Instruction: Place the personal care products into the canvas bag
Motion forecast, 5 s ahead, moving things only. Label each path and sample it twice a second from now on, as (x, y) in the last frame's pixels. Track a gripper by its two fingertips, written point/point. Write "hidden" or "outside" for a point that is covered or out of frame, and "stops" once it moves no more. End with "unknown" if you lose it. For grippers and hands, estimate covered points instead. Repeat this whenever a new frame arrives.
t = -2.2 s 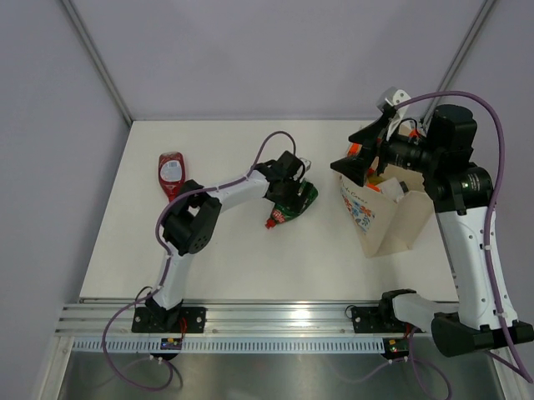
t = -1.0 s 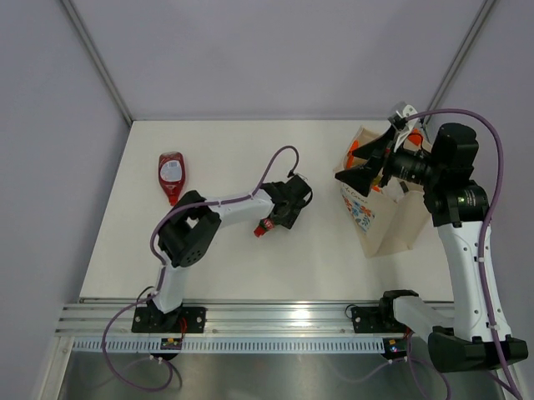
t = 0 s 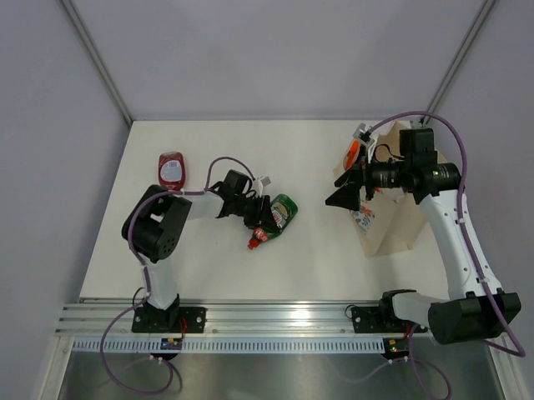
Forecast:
green dish soap bottle: (275, 220) (281, 202) (344, 147) (382, 157) (377, 170) (373, 178) (349, 183) stops
robot's left gripper: (274, 231)/(280, 230) (283, 214)/(286, 212) (353, 156)/(354, 152) (386, 167)/(391, 162) (374, 176)/(390, 165) (371, 171)/(389, 162) (355, 150)/(374, 151) (227, 173)/(256, 175) (159, 197)/(186, 189) (161, 175)/(186, 170) (167, 176)/(183, 175)
robot's right gripper: (326, 201)/(334, 184) (319, 189)/(333, 171) (377, 138)/(408, 134) (407, 142)/(438, 154) (412, 144)/(441, 159) (410, 145)/(439, 159) (375, 170)/(404, 160) (359, 195)/(379, 175) (355, 201)/(371, 185) (354, 199)/(369, 183) (354, 198)/(367, 183)

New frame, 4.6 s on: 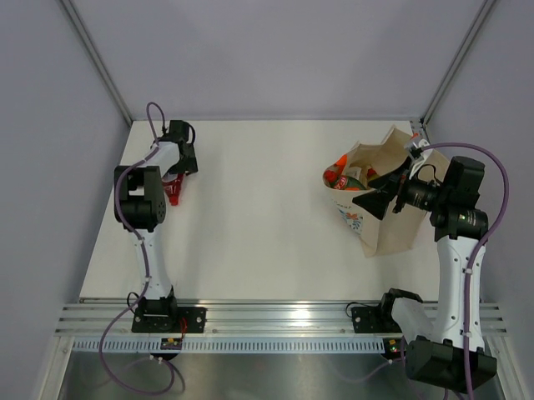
red dish soap bottle: (172, 176) (174, 175) (208, 183) (232, 195) (243, 191) (250, 186) (253, 182) (277, 160) (330, 134) (384, 139) (400, 159)
robot's left gripper: (161, 177)/(186, 174) (171, 175)/(180, 175) (206, 183)/(211, 181) (235, 200)/(237, 196) (245, 188)/(244, 183) (254, 184)/(252, 179) (256, 181)/(251, 170) (254, 179)/(254, 169) (254, 178)/(258, 169) (226, 194)/(240, 192) (197, 207)/(220, 209)
robot's right gripper: (354, 198)/(369, 183) (353, 199)/(366, 183) (341, 206)/(351, 190) (286, 207)/(302, 197) (254, 181)/(271, 185) (243, 164)/(255, 175) (241, 162)/(247, 167) (269, 138)/(273, 144) (340, 106)/(340, 114) (385, 116)/(398, 119) (389, 147)/(407, 138)

